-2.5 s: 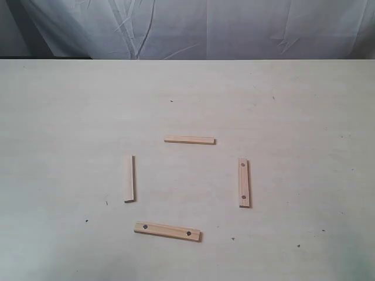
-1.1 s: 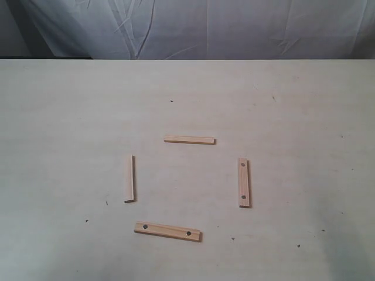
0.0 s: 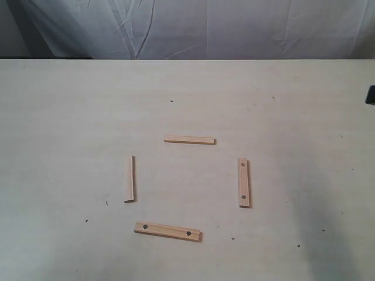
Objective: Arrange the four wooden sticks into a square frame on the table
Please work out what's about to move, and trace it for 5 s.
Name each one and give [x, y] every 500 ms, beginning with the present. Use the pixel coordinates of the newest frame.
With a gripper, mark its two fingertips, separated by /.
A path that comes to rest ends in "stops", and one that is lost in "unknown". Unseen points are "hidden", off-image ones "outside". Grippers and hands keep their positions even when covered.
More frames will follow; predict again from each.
wooden stick with two dots: [244, 183] [244, 183] [244, 183] [244, 183] [239, 173] [227, 149] [211, 142] [207, 151] [211, 152] stops
robot's right gripper: outside [272, 139]/[272, 139] [242, 165]/[242, 165] [237, 172]/[260, 175] [233, 179]/[258, 183] [239, 181]/[251, 183] [204, 145]/[215, 146] [201, 152]/[211, 153] [205, 152]/[222, 151] [203, 129]/[222, 128] [254, 129]/[255, 129]

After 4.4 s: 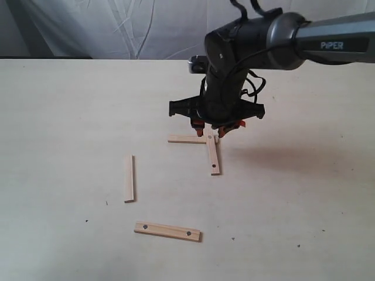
plain wooden stick: [129, 179] [129, 179] [129, 179] [129, 179] [129, 179] [129, 179] [129, 179] [129, 179] [128, 178] [155, 139] [168, 150]
robot's left gripper: outside outside outside outside outside [108, 159]/[109, 160] [123, 173]/[143, 176] [120, 177]/[145, 180] [124, 180]/[138, 182] [152, 139]/[163, 139] [166, 150]/[176, 151]
robot's right gripper: [200, 134]/[222, 135] [244, 126]/[244, 126] [289, 125]/[289, 125] [314, 129]/[314, 129] [310, 123]/[311, 123] [309, 122]/[309, 122] [308, 122]/[309, 122] [306, 120]/[307, 120] [306, 119]/[307, 119] [305, 116]/[305, 116] [303, 114]/[304, 114]

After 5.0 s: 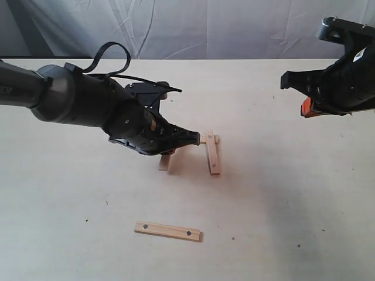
wooden stick with two dots: [213, 153] [209, 156] [206, 159] [206, 159] [206, 159] [206, 159] [206, 159] hidden [206, 159] stops
wooden stick with two dots: [168, 231] [168, 231] [168, 231] [168, 231] [168, 231] [168, 231] [168, 231] [168, 232] [170, 216] [172, 185] [180, 173]
robot's left gripper: [166, 150]/[176, 151] [168, 154]/[178, 155] [162, 152]/[180, 153] [65, 113]/[72, 115] [73, 119]/[73, 119] [79, 115]/[79, 115] [82, 112]/[82, 112] [83, 110]/[84, 111] [86, 110]/[87, 110] [87, 107]/[87, 107] [89, 107]/[89, 107]
robot's right gripper: [303, 114]/[304, 114] [303, 114]/[304, 114] [303, 114]/[303, 114] [232, 143]/[232, 143] [163, 211]/[164, 211] [160, 225]/[160, 224] [150, 237]/[163, 211] [161, 244]/[171, 218] [171, 238]/[175, 225] [179, 163]/[182, 151] [185, 168]/[187, 157]

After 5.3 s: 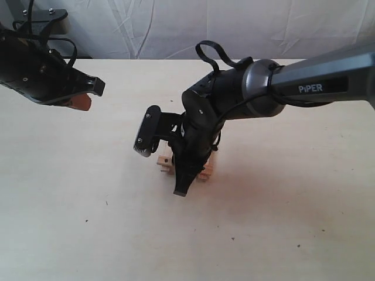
robot's left gripper: [89, 107]/[89, 107] [89, 107]/[89, 107] [89, 106]/[90, 106] [94, 123]/[94, 123] [54, 98]/[55, 98] outside outside outside outside outside outside
robot's right gripper: [184, 172]/[186, 162] [183, 175]/[186, 165] [179, 157]/[188, 143] [232, 143]/[232, 143] [328, 117]/[329, 117] outside outside outside outside stops

